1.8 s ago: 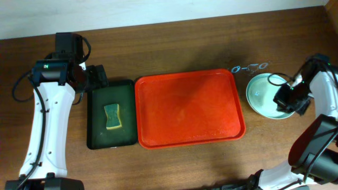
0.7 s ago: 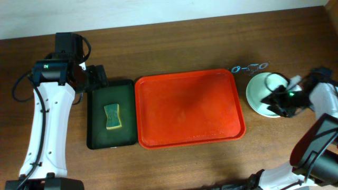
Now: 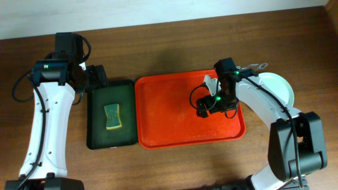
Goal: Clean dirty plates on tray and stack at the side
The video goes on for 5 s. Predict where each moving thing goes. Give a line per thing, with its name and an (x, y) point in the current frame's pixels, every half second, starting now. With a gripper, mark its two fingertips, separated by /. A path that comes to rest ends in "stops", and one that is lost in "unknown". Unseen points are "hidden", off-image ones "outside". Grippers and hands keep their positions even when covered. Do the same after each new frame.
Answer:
robot's right gripper: (198, 115)/(218, 109) (198, 115)/(218, 109) (201, 104)/(222, 96) (223, 99)/(251, 86) (258, 142)/(298, 128) (246, 110)/(285, 98) (227, 109)/(256, 102) (224, 114)/(251, 106) stops

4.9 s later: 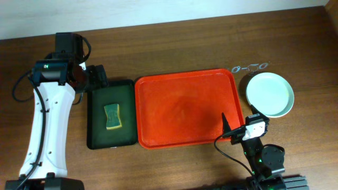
robot's left gripper: (72, 88)/(101, 80) (43, 92)/(80, 80) (7, 155)/(52, 141) (43, 172)/(80, 159) (32, 140)/(68, 130) (45, 127)/(79, 123) (69, 124)/(97, 119) (83, 128)/(111, 125) stops

